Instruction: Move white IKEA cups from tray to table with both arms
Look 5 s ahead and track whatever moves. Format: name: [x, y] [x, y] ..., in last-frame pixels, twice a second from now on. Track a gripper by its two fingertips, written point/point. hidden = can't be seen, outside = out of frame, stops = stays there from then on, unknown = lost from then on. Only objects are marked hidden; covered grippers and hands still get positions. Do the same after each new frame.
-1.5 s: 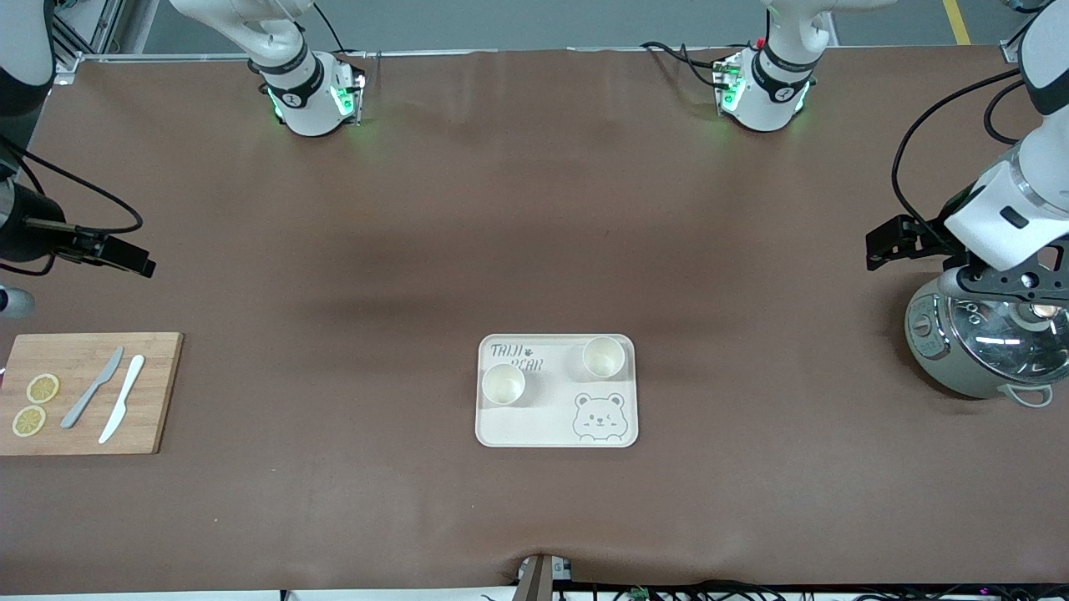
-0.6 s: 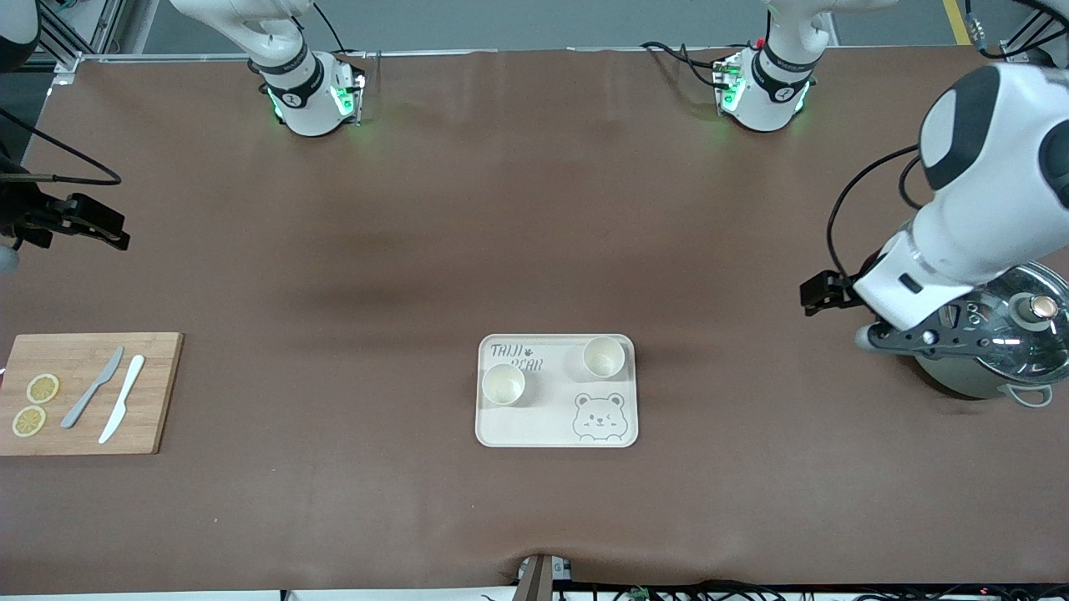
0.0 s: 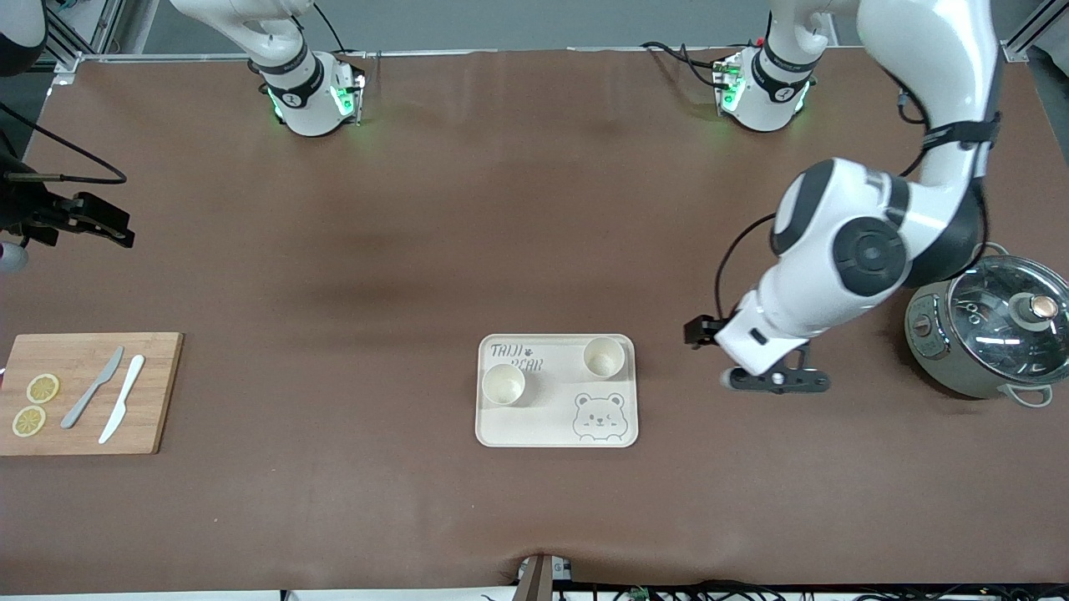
white cup: [603, 356] [603, 356] [603, 356] [603, 356] [603, 356] [603, 356] [603, 356] [603, 356] [608, 355] [626, 351] [682, 342]
robot's left gripper: [696, 343]/[752, 346] [615, 355]/[665, 354] [609, 353]/[656, 351] [607, 352]/[654, 351] [606, 349]/[652, 348] [610, 352]/[656, 351] [607, 354]/[652, 354] [599, 352]/[644, 352] [613, 355]/[627, 354] [639, 362]/[641, 362] [699, 345]/[701, 345]
robot's right gripper: [59, 240]/[129, 241] [64, 241]/[133, 242] [85, 244]/[149, 247] [296, 297]/[351, 308] [390, 329]/[440, 341] [439, 341]/[487, 352] [447, 356]/[494, 367] [454, 363]/[499, 375] [462, 369]/[505, 381] [470, 370]/[507, 380] [486, 377]/[490, 378]

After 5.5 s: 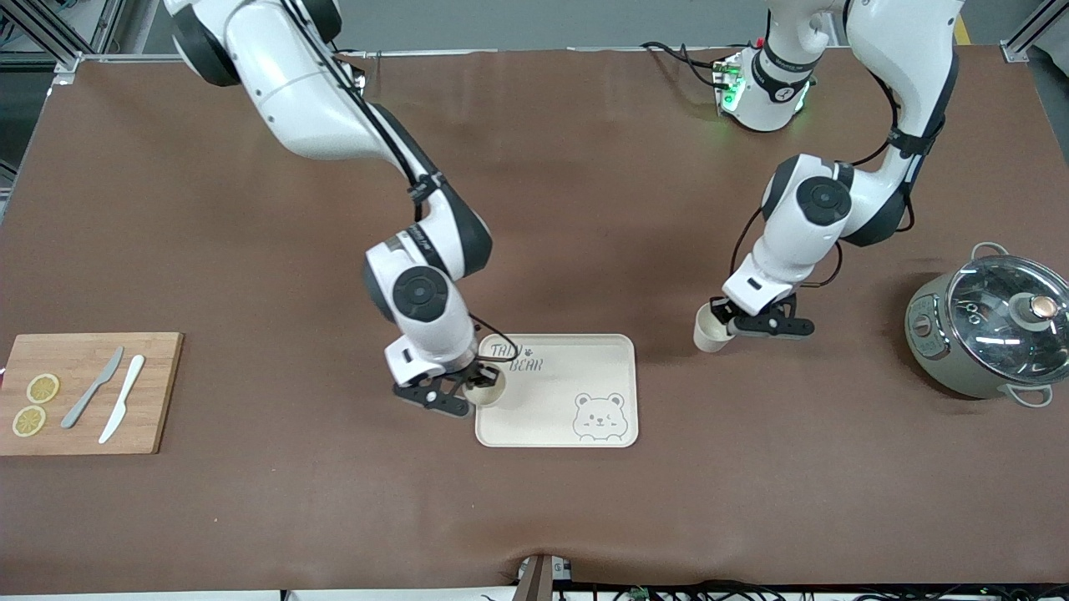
white cup: [484, 386] [335, 368] [276, 367] [273, 376] [271, 386] stops
white cup: [713, 327] [740, 312] [753, 303] [759, 300] stops
robot's left gripper: [728, 332]/[730, 332] [757, 320]/[759, 320] [771, 292]/[773, 293] [781, 291]/[783, 292] [778, 301]/[780, 301] [778, 310]/[780, 310] [771, 308]/[787, 313] [765, 301]/[806, 313] [777, 293]/[820, 305] [810, 312]/[859, 319] [838, 313]/[890, 320]
robot's right gripper: [470, 383]/[471, 384] [304, 365]/[306, 365] [227, 377]/[229, 377] [246, 386]/[247, 386] [252, 391]/[253, 390] [243, 395]/[262, 393] [147, 365]/[203, 359] [15, 258]/[86, 255] [9, 257]/[81, 254] outside/[60, 254] outside/[46, 253]

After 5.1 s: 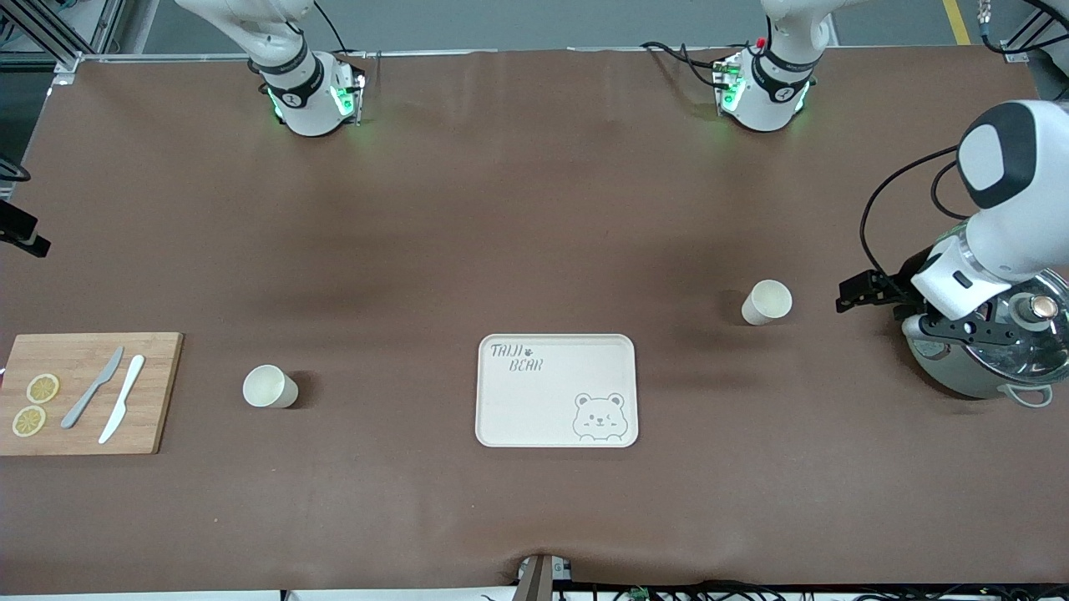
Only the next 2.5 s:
robot's left gripper: [839, 309]/[892, 316] [858, 286]/[920, 290] [873, 266]/[939, 270] [853, 249]/[921, 256] [862, 250]/[929, 257] [871, 257]/[938, 262]
robot's right gripper: outside/[45, 252] outside/[24, 241] stops

